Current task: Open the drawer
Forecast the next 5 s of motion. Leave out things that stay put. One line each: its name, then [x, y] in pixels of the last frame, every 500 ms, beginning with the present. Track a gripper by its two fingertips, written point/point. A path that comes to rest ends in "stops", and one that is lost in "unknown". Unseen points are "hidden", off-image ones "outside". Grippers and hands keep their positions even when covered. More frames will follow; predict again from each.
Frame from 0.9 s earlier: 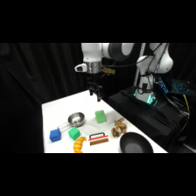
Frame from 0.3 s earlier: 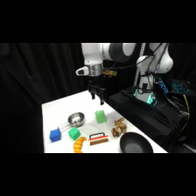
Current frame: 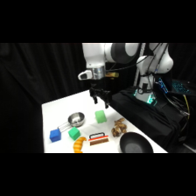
wooden drawer with red front: [100, 146] [100, 146] [100, 146] [100, 146] [100, 146] [100, 146] [100, 146] [98, 142] [97, 137] [97, 133] [97, 134]
gripper: [96, 103]/[107, 107] [95, 109]/[107, 112] [88, 117]/[99, 122] [85, 123]/[96, 128] [85, 126]/[96, 131] [88, 130]/[98, 135] [91, 132]/[101, 137] [88, 130]/[98, 135] [84, 123]/[93, 128] [84, 118]/[92, 122] [85, 111]/[93, 114]

